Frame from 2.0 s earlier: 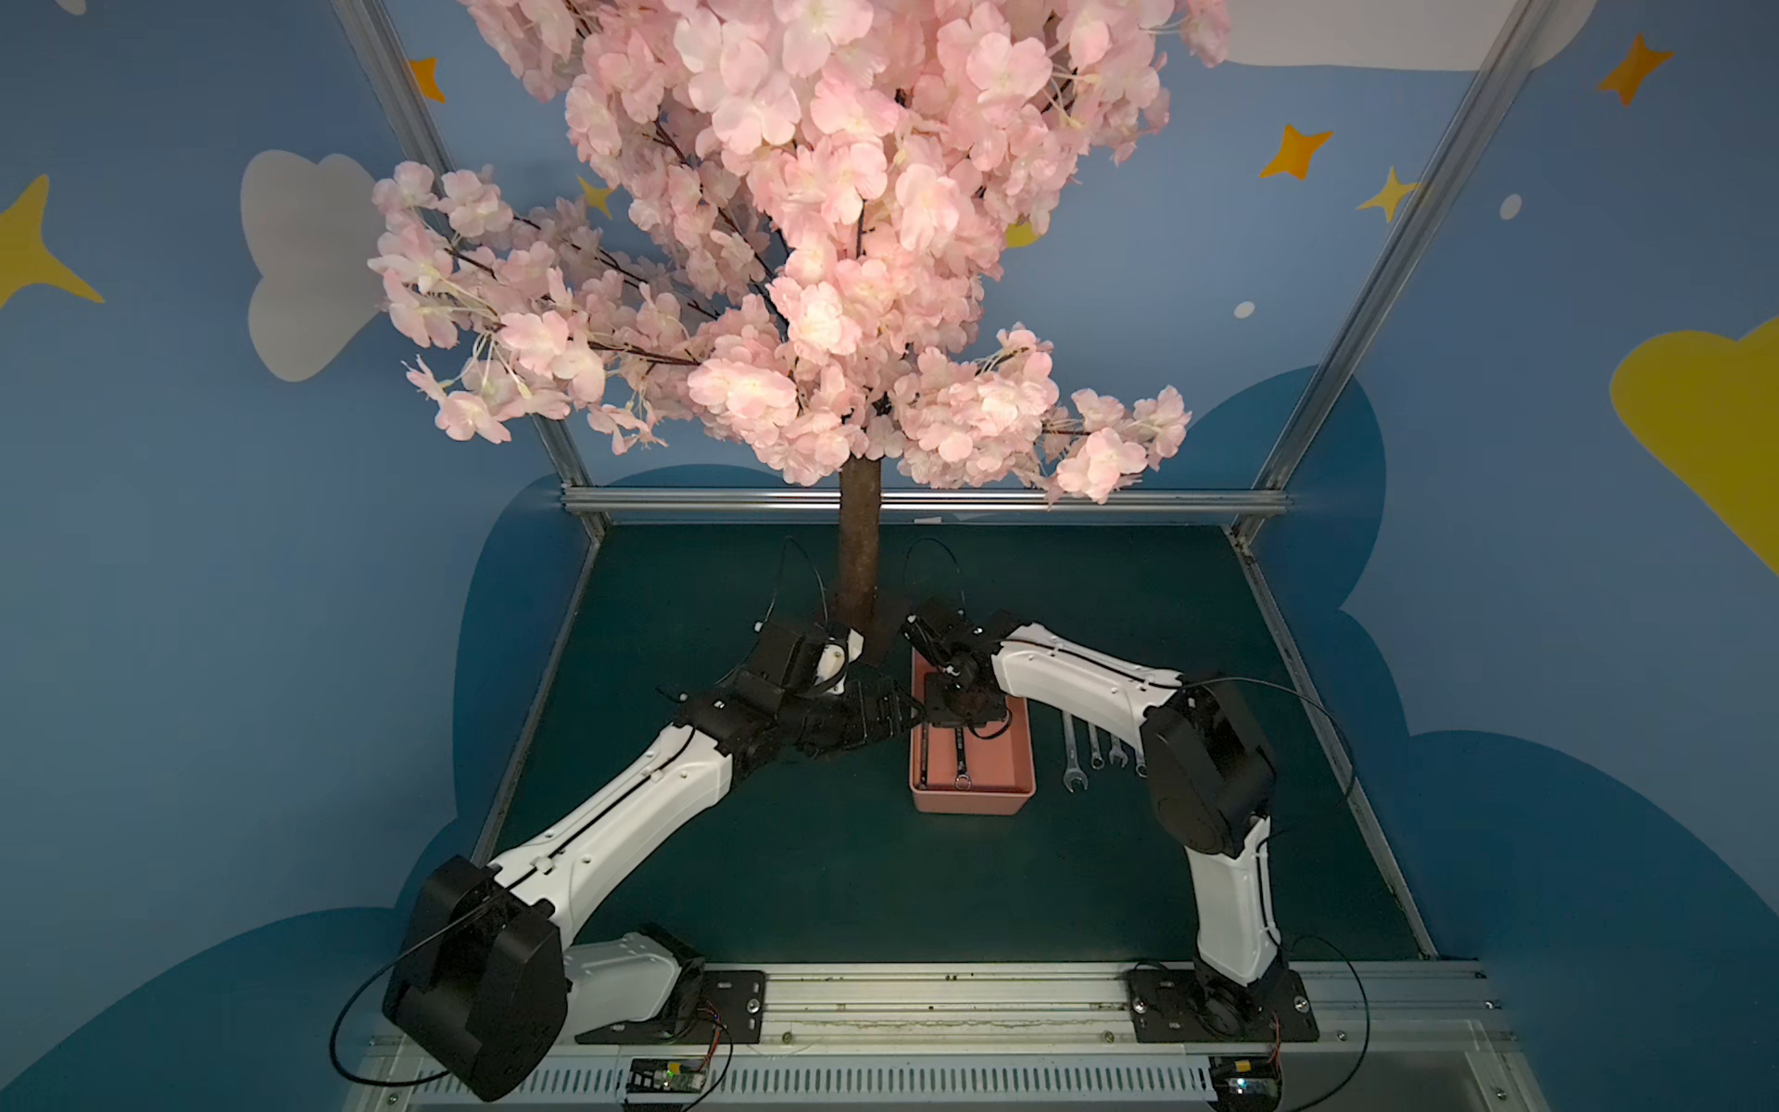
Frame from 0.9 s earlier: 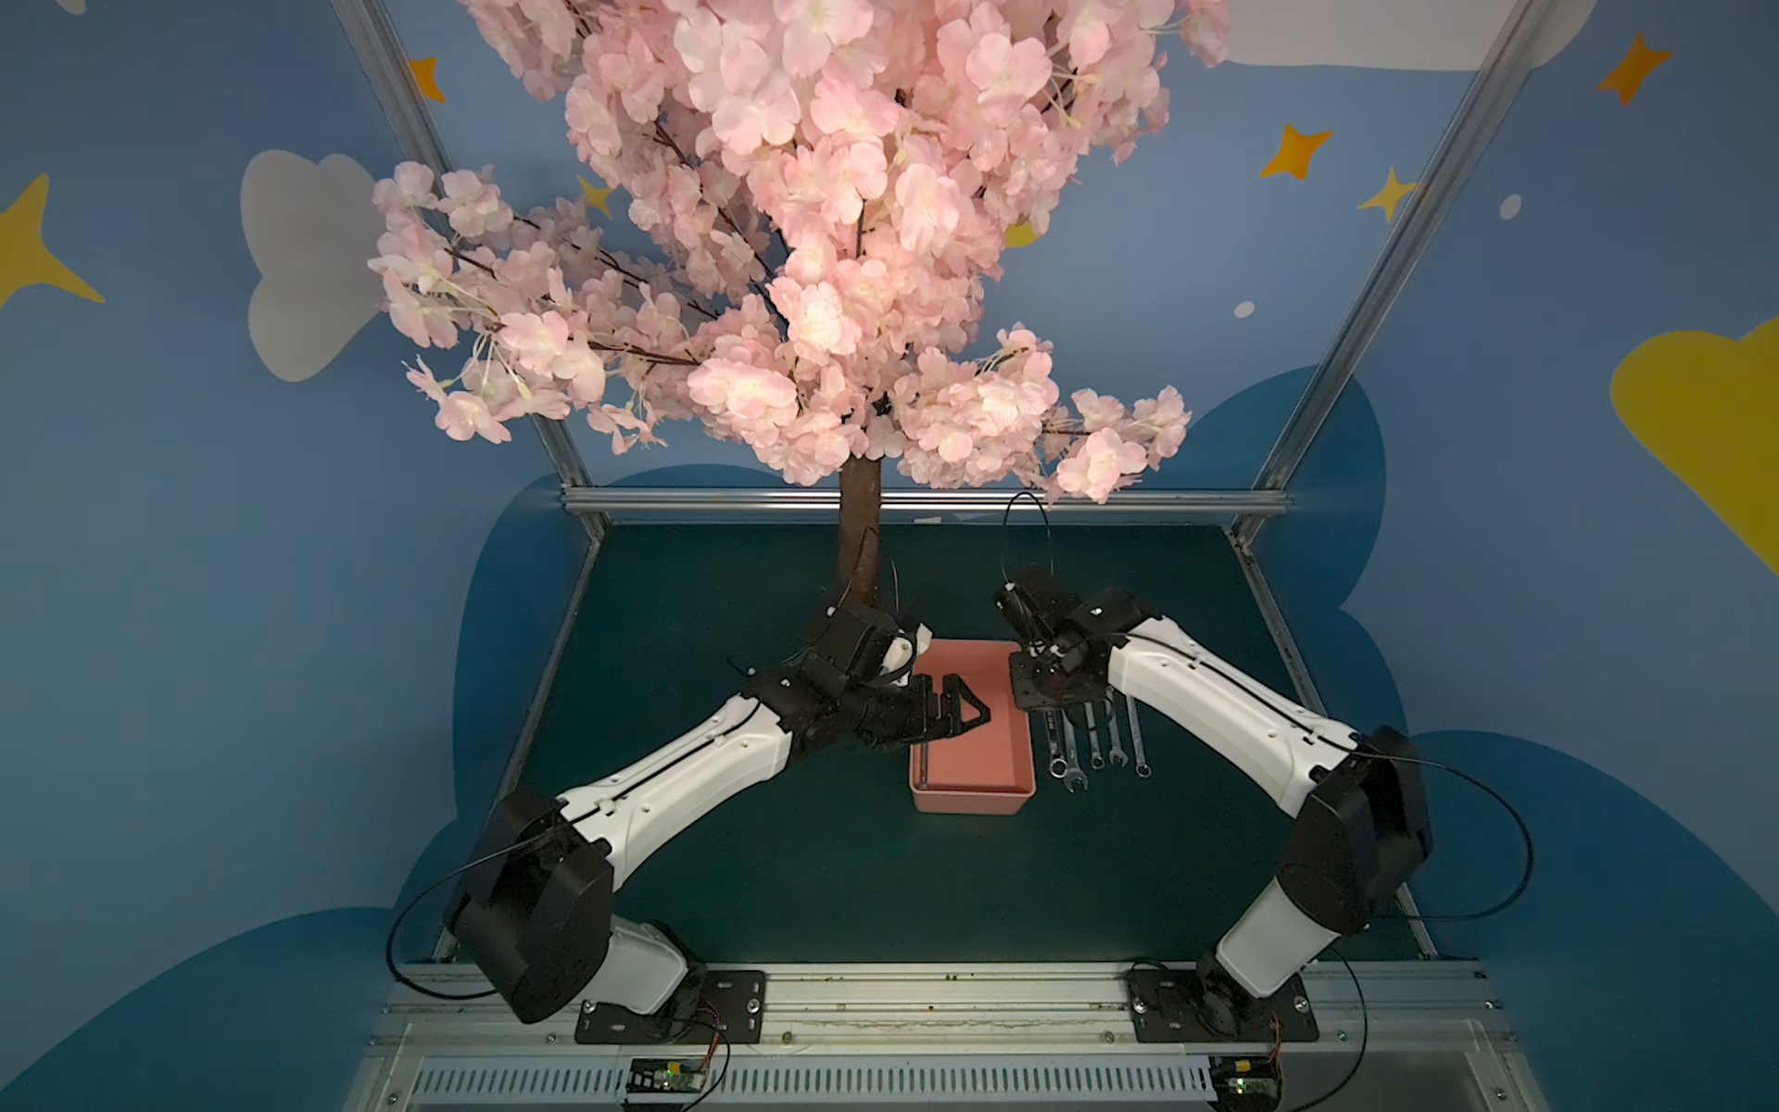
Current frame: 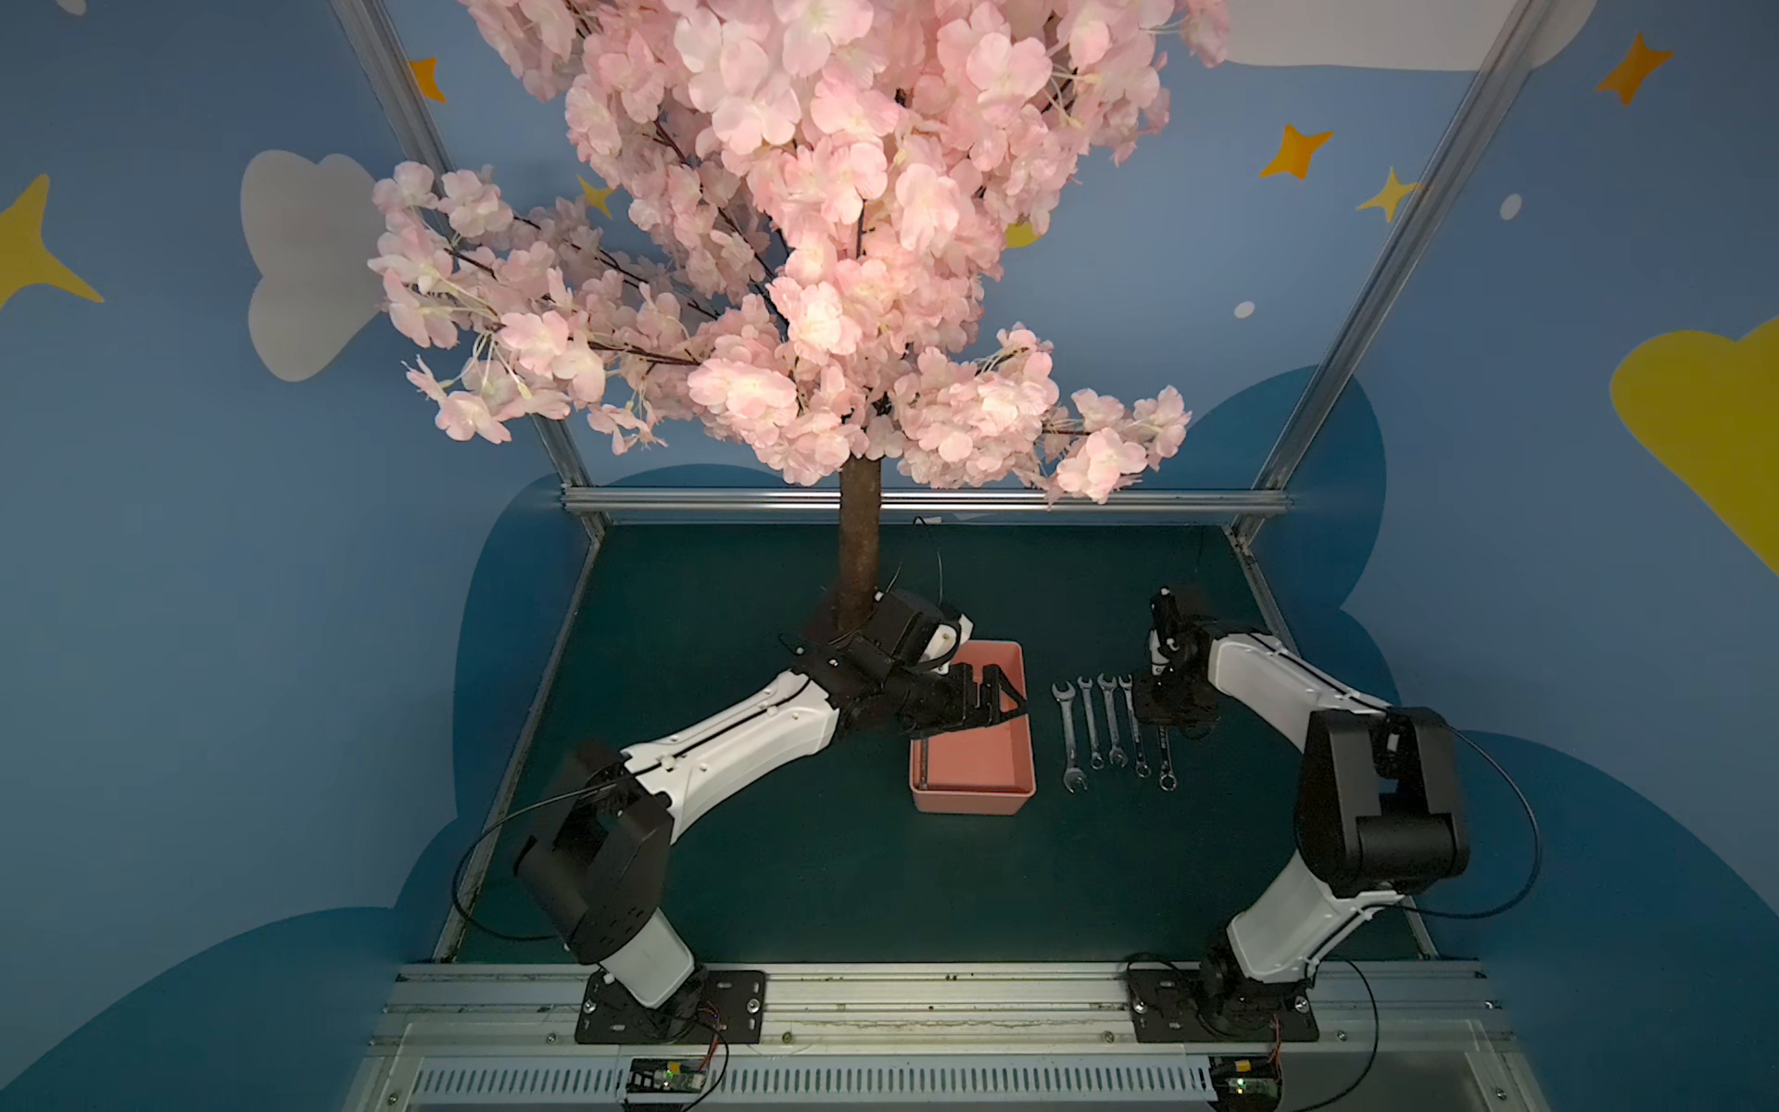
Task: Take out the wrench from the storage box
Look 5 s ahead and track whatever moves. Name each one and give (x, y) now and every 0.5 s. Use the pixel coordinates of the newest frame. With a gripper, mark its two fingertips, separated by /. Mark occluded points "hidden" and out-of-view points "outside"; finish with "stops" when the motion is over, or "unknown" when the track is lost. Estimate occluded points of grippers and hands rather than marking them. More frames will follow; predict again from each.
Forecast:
robot's left gripper: (969, 715)/(1024, 707) (969, 715)/(1024, 706) (948, 711)/(1003, 702) (888, 716)/(943, 703) (860, 725)/(914, 711) (861, 726)/(914, 711) (862, 728)/(915, 714) (870, 736)/(923, 721) stops
robot's right gripper: (1154, 716)/(1161, 717) (1149, 711)/(1160, 712) (1111, 680)/(1138, 680) (983, 687)/(1008, 686) (926, 734)/(949, 734) (919, 744)/(940, 744) (942, 735)/(957, 735) (943, 733)/(960, 734) (933, 730)/(957, 729) (934, 730)/(951, 728) (939, 724)/(943, 723)

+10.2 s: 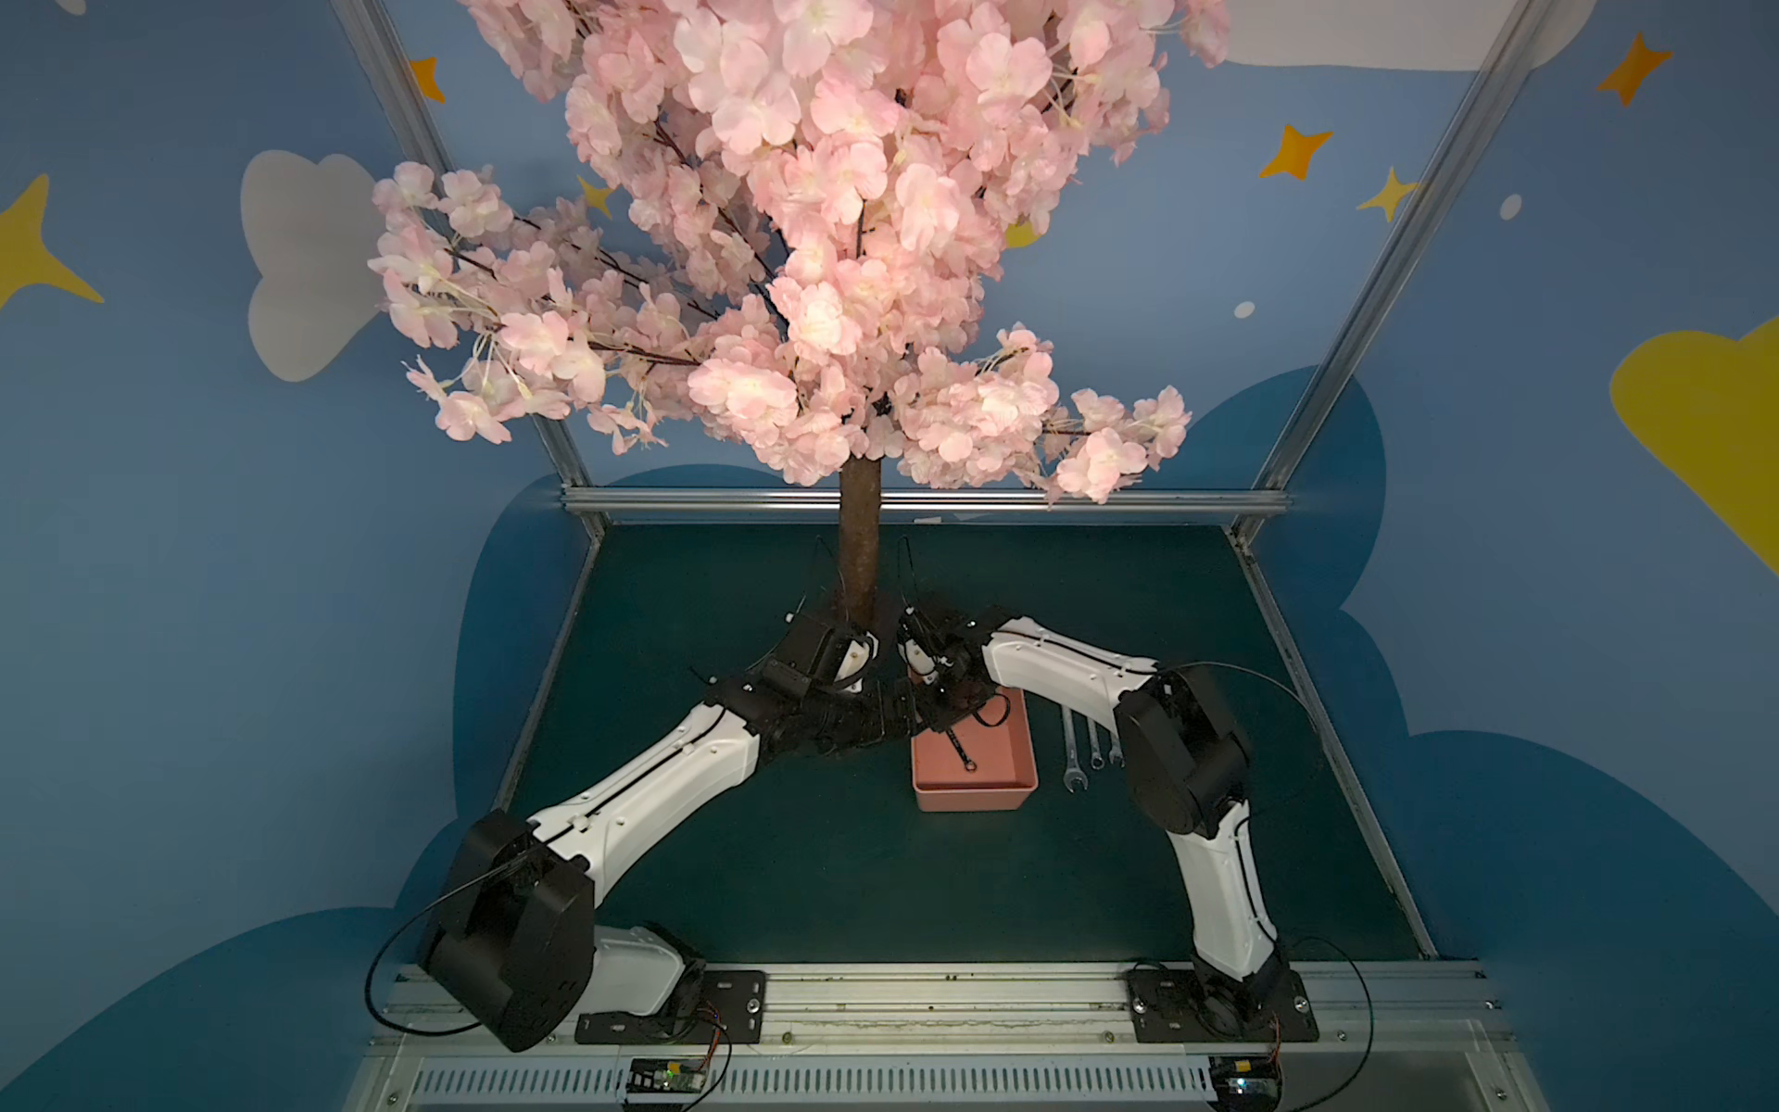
small silver wrench: (948, 731) (951, 734) (960, 743) (967, 751) (967, 751) (967, 751) (967, 751) (970, 746) (976, 739) (992, 751) (995, 751)
robot's right gripper: (928, 721)/(944, 712) (936, 713)/(948, 706) (961, 723)/(978, 716) (952, 731)/(976, 724) (949, 753)/(973, 747) (958, 751)/(979, 745) (959, 763)/(981, 756) (969, 754)/(977, 752) (974, 748)/(978, 747) (995, 750)/(995, 750) (994, 742)/(999, 741)

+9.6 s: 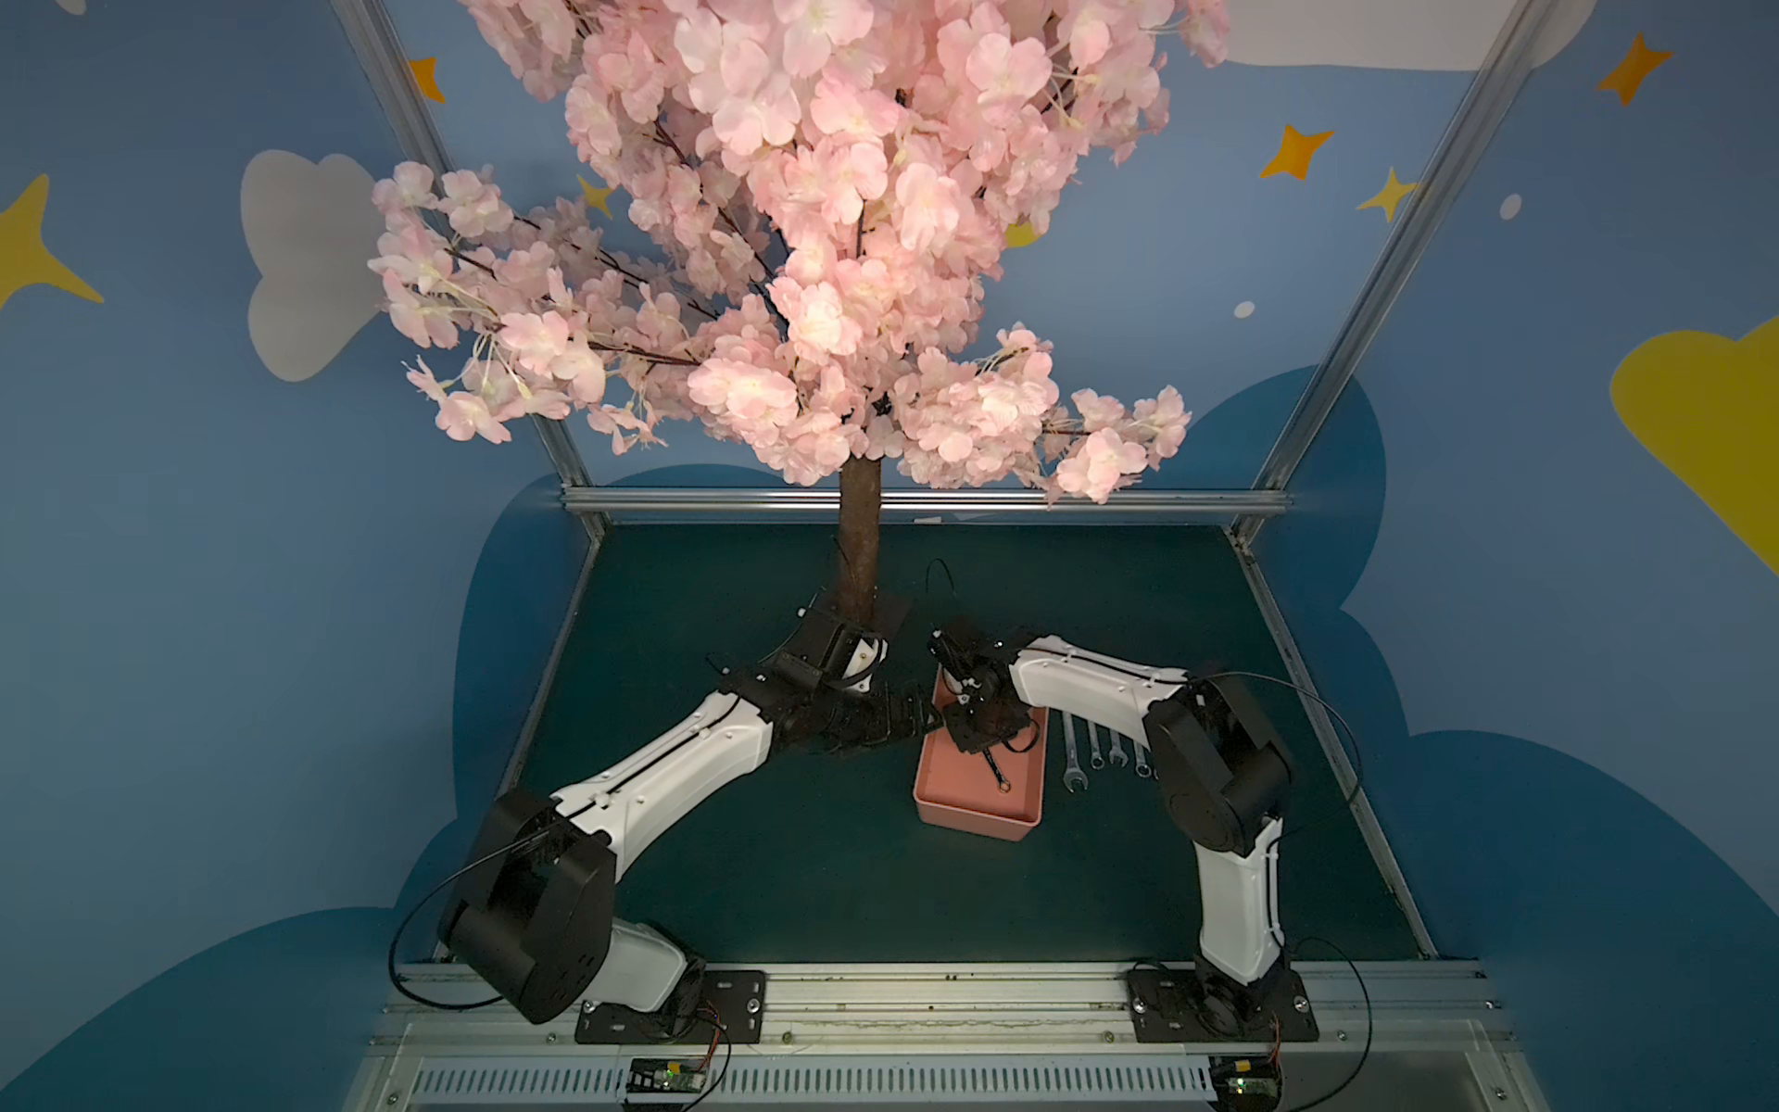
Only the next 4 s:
small silver wrench: (984, 748) (984, 748) (988, 735) (1038, 730) (1074, 743) (1054, 742) stops
robot's left gripper: (883, 734)/(940, 720) (883, 734)/(940, 721) (883, 734)/(940, 721) (886, 734)/(943, 721) (916, 728)/(973, 718) (911, 729)/(968, 720) (904, 728)/(962, 718) (863, 701)/(921, 689) (672, 701)/(740, 685)
robot's right gripper: (966, 744)/(979, 739) (970, 739)/(974, 738) (970, 730)/(974, 728) (1004, 696)/(1009, 694) (1087, 743)/(1092, 744) (1041, 730)/(1046, 731) (1033, 724)/(1043, 725) (1055, 695)/(1073, 696) (1164, 726)/(1217, 738)

